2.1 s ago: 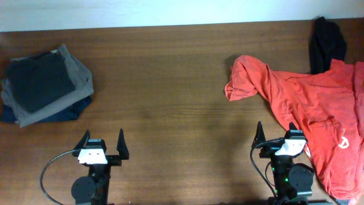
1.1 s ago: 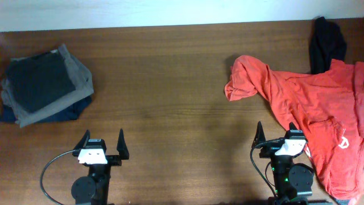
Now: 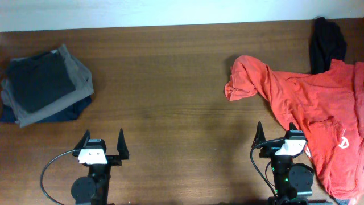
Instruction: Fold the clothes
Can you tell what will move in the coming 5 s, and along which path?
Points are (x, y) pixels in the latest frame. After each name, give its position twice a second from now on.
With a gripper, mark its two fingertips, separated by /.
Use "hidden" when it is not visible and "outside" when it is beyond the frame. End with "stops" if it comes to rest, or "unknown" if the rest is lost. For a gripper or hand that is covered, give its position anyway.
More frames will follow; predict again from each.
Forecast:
red T-shirt with white print: (316, 109) (316, 109) (316, 109) (316, 109) (316, 109) (315, 109) (315, 109) (314, 108) (308, 103) (278, 102) (238, 105)
robot's left gripper: (89, 132)/(120, 131) (89, 132)/(120, 131) (91, 134)/(120, 131) (89, 120)/(119, 117) (98, 114)/(126, 110) (99, 116)/(127, 112) (100, 116)/(127, 112) (100, 116)/(127, 112) (100, 116)/(127, 112) (99, 114)/(127, 110) (99, 112)/(126, 108)
robot's right gripper: (260, 123)/(290, 123) (260, 123)/(290, 123) (258, 124)/(287, 123) (265, 120)/(298, 121) (259, 110)/(291, 111) (280, 111)/(309, 122) (302, 121)/(325, 136) (302, 128)/(311, 133) (313, 120)/(313, 120) (243, 95)/(243, 95) (197, 95)/(208, 92)

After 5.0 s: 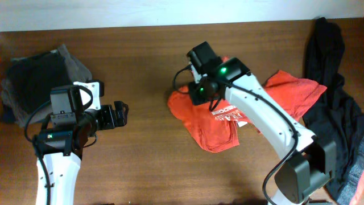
red T-shirt with white print: (238, 105) (236, 106) (237, 105) (230, 105) (196, 102) (162, 100) (155, 99) stops
robot's left gripper: (99, 112)/(126, 108) (118, 112)/(144, 112) (171, 120)/(194, 125) (191, 123)/(204, 126) (170, 120)/(170, 120) (94, 67)/(122, 61) (112, 116)/(139, 111) (119, 121)/(135, 118) (121, 131)/(143, 125) (136, 152)/(158, 142) (145, 151)/(160, 143)
robot's right gripper: (194, 96)/(204, 94) (264, 71)/(296, 79) (292, 83)/(325, 96) stops

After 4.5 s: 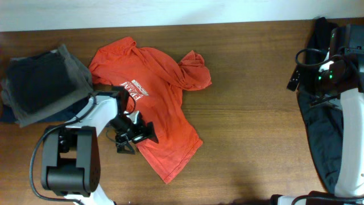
red T-shirt with white print: (154, 99) (155, 98) (155, 96) (145, 100) (128, 106) (117, 110) (112, 110) (116, 111) (135, 93) (130, 101) (129, 101)
robot's left gripper: (136, 152)/(158, 142) (145, 151)/(160, 143) (153, 145)/(153, 145) (133, 127)/(133, 127) (86, 90)/(86, 90) (72, 83)/(72, 83) (70, 82)/(70, 82) (68, 82)/(68, 82) stops
robot's right gripper: (292, 84)/(325, 97) (292, 84)/(325, 97) (292, 84)/(325, 97) (289, 86)/(322, 98) (236, 91)/(265, 90) (181, 116)/(203, 106) (155, 145)/(174, 130) (170, 140)/(170, 140) (254, 87)/(263, 91) (210, 105)/(224, 103) (173, 117)/(186, 107)

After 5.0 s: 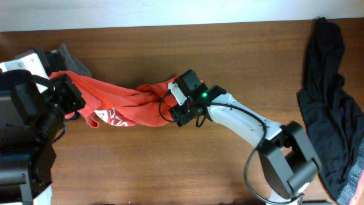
red T-shirt with white print: (129, 101) (131, 101) (134, 101) (136, 101) (139, 110) (142, 118) (142, 118) (142, 118) (141, 114) (139, 109) (133, 103)
robot's left gripper: (66, 83)/(66, 83) (67, 84)/(67, 84) (66, 85)/(66, 85) (64, 86)/(64, 86) (64, 87)/(64, 87) (53, 89)/(53, 89) (53, 90)/(53, 90) (53, 91)/(53, 91) (54, 93)/(54, 93) (57, 93)/(57, 93) (59, 82)/(59, 82)
robot's right gripper: (173, 117)/(186, 107) (183, 110)/(183, 109) (196, 100)/(196, 100) (226, 100)/(226, 100) (229, 107)/(230, 107) (229, 109)/(232, 108) (201, 118)/(213, 113) (192, 130)/(202, 125) (223, 102)/(225, 102) (229, 87)/(237, 86) (210, 100)/(218, 98)

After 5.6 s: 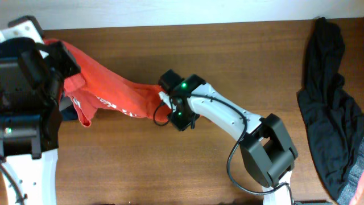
red T-shirt with white print: (117, 92) (115, 84) (117, 80) (118, 80) (119, 80) (119, 80) (119, 81) (121, 82) (129, 89) (153, 99) (177, 103)
robot's left gripper: (54, 50)/(54, 50) (52, 27)/(52, 27) (52, 17)/(52, 17) (62, 16)/(62, 16) (63, 17)/(63, 17) (63, 17)/(63, 17) (64, 20)/(64, 20) (65, 22)/(65, 22) (67, 28)/(67, 28) (74, 67)/(74, 67) (46, 82)/(46, 82)
robot's right gripper: (179, 127)/(185, 122) (166, 128)/(171, 122) (152, 127)/(157, 121) (151, 126)/(159, 117) (157, 116)/(166, 107) (154, 122)/(163, 113) (154, 123)/(162, 114) (160, 116)/(161, 116) (175, 124)/(175, 124) (251, 86)/(252, 86) (316, 92)/(316, 92)

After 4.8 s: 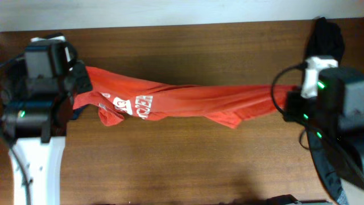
red T-shirt with white print: (173, 100) (181, 110) (179, 110) (177, 74) (182, 60) (178, 84) (180, 97) (181, 102) stops
robot's left gripper: (69, 75)/(69, 75) (27, 99)/(27, 99) (33, 69)/(33, 69) (84, 9)/(84, 9) (83, 46)/(83, 46) (94, 99)/(94, 99) (113, 113)/(113, 113) stops
robot's right gripper: (295, 89)/(295, 89) (343, 95)/(343, 95) (327, 65)/(327, 65) (285, 37)/(285, 37) (301, 53)/(301, 53) (266, 115)/(267, 115) (253, 131)/(260, 131) (240, 133)/(247, 133) (243, 133)/(250, 132) (241, 133)/(249, 132) (238, 132)/(246, 131)

